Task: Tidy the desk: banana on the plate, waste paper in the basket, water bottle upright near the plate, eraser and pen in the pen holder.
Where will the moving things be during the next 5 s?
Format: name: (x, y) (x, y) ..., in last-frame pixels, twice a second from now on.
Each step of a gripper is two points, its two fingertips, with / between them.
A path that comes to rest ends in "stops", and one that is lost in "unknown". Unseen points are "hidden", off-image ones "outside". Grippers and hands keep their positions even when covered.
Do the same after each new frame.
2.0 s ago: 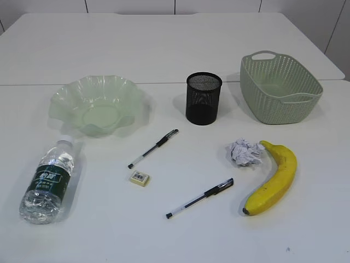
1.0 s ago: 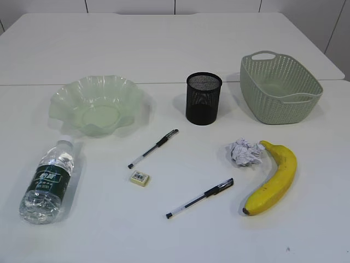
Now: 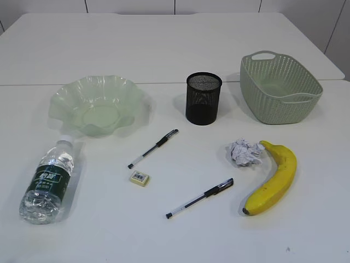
robot's right gripper: outside outside outside outside outside outside (336, 109)/outside (312, 121)/(337, 133) (296, 132)/(321, 143) (280, 142)/(304, 148) (276, 157)/(300, 162)

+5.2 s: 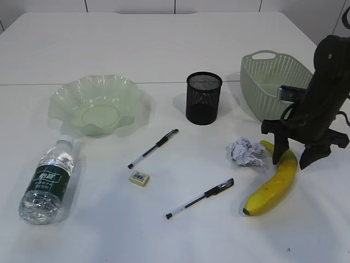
yellow banana: (278, 180) (277, 181) (277, 181) (277, 181) (274, 178) (278, 180) (284, 183) (288, 186) (280, 174) (271, 163) (236, 145)
robot's right gripper: (275, 162)/(299, 167) (270, 157)/(292, 161) (274, 160)/(297, 163) (275, 160)/(298, 163) (274, 160)/(290, 163) (283, 161)/(298, 163) (287, 164)/(301, 165) (291, 168)/(304, 169) (296, 151)/(310, 152) (281, 133)/(295, 135) (229, 124)/(239, 126)

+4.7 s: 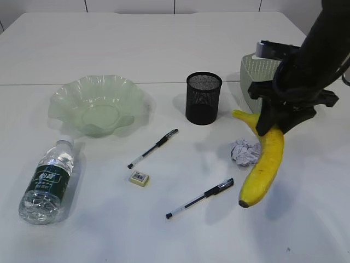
yellow banana: (267, 158) (212, 134) (172, 84) (162, 64) (160, 60) (158, 57) (146, 60) (146, 61) (146, 61) (148, 64) (150, 67)
robot's left gripper: outside outside outside outside outside outside outside (6, 100)/(22, 105) (42, 88)/(53, 93) (82, 97)/(84, 97) (81, 81)/(82, 76)
robot's right gripper: (262, 132)/(275, 133) (207, 109)/(216, 112) (171, 57)/(176, 61) (165, 32)/(169, 39) (165, 32)/(169, 39) (163, 30)/(168, 37) (151, 30)/(156, 38) stops

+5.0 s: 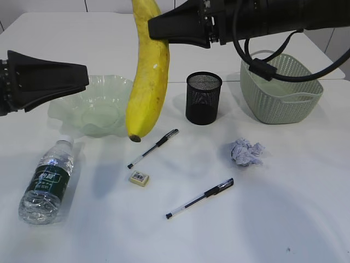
yellow banana: (150, 67) (140, 72) (127, 75) (115, 80) (102, 83) (98, 83) (98, 81) (98, 79) (97, 77) (98, 78) (98, 81)
robot's left gripper: (81, 81)/(82, 76) (80, 83)/(81, 73) (82, 86)/(82, 68) (112, 101)/(112, 82) (114, 101)/(115, 81) (115, 99)/(115, 85) (116, 97)/(116, 85) stops
robot's right gripper: (151, 32)/(155, 36) (146, 34)/(151, 37) (127, 39)/(132, 41) (115, 40)/(120, 42) (96, 42)/(103, 45) (95, 37)/(101, 40) (95, 36)/(101, 40) (94, 34)/(101, 38) (94, 32)/(101, 37) (94, 33)/(102, 40) (93, 34)/(103, 44)

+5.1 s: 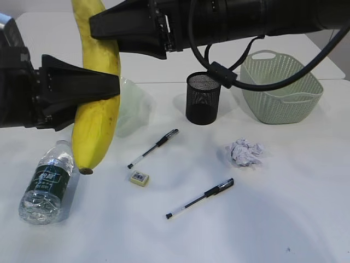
yellow banana: (98, 81) (99, 82) (95, 83) (90, 83) (75, 81) (57, 45) (32, 43) (31, 45) (57, 49) (71, 62) (85, 75)
robot's left gripper: (115, 97)/(116, 85) (115, 99)/(116, 88) (114, 99)/(115, 88) (106, 102)/(110, 92) (87, 101)/(91, 93) (64, 54)/(73, 51) (33, 52)/(46, 51) (21, 57)/(36, 58) (57, 52)/(70, 53) (78, 54)/(90, 55) (90, 82)/(101, 83)
robot's right gripper: (92, 33)/(104, 45) (96, 50)/(111, 64) (97, 54)/(114, 70) (98, 51)/(115, 68) (121, 63)/(140, 71) (148, 83)/(167, 79) (153, 83)/(171, 77) (154, 81)/(172, 76) (155, 81)/(174, 75) (156, 78)/(175, 72) (158, 74)/(177, 68)

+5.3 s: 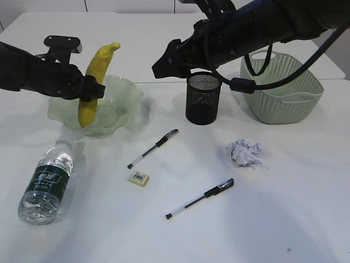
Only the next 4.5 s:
yellow banana: (94, 84) (93, 86) (102, 100) (104, 104) stops
robot's left gripper: (92, 92)/(103, 93) (91, 94)/(102, 95) (89, 93)/(102, 94) (89, 82)/(102, 83) (88, 52)/(101, 53) (83, 18)/(97, 22) outside outside outside outside
robot's right gripper: (158, 74)/(177, 68) (158, 74)/(177, 68) (158, 74)/(177, 68) (159, 80)/(177, 73) (175, 108)/(190, 96) (220, 129)/(232, 112) (241, 133)/(253, 114) (242, 144)/(253, 125) (248, 148)/(259, 129) (246, 148)/(257, 129)

